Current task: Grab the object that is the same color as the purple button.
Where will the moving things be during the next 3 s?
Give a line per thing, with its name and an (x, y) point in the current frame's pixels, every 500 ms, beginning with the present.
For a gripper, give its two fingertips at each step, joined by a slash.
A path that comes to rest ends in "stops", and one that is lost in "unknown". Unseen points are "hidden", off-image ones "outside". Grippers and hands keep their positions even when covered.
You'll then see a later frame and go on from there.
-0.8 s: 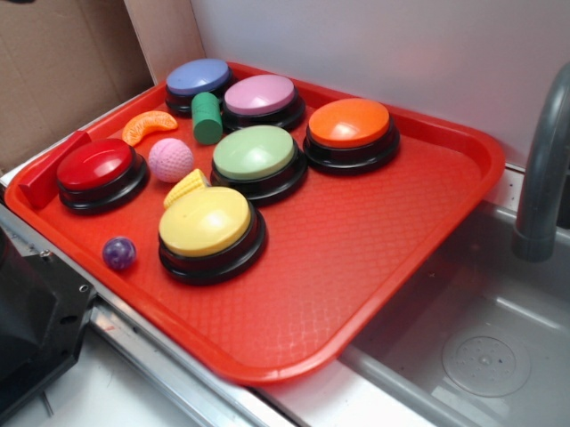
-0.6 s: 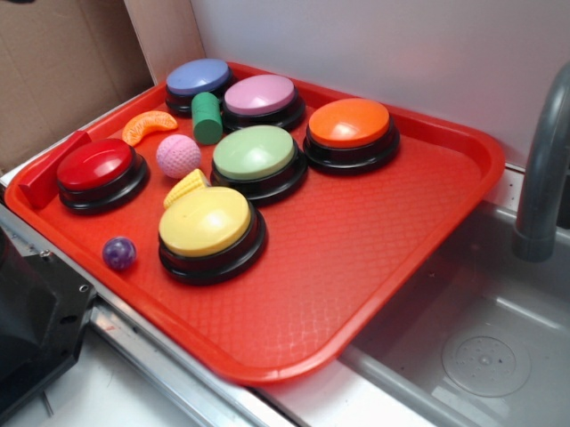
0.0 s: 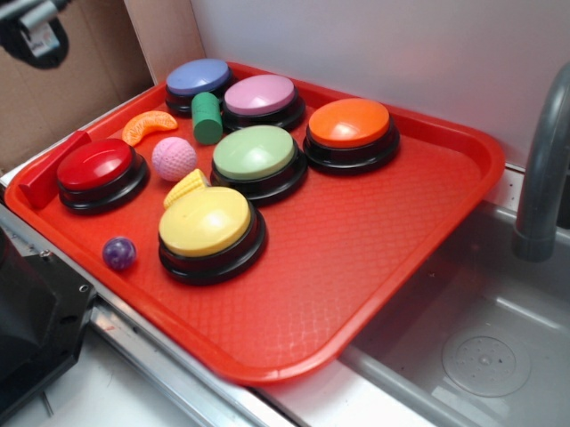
purple marble: (119, 254) (119, 254) (119, 254) hidden (119, 256) (116, 245) (130, 145)
robot's right gripper: (23, 41)/(59, 55) (70, 125)/(104, 147) (106, 195)/(139, 220) (115, 239)/(144, 268) (115, 247)/(144, 276) (117, 251)/(141, 272) (136, 148)/(163, 161)

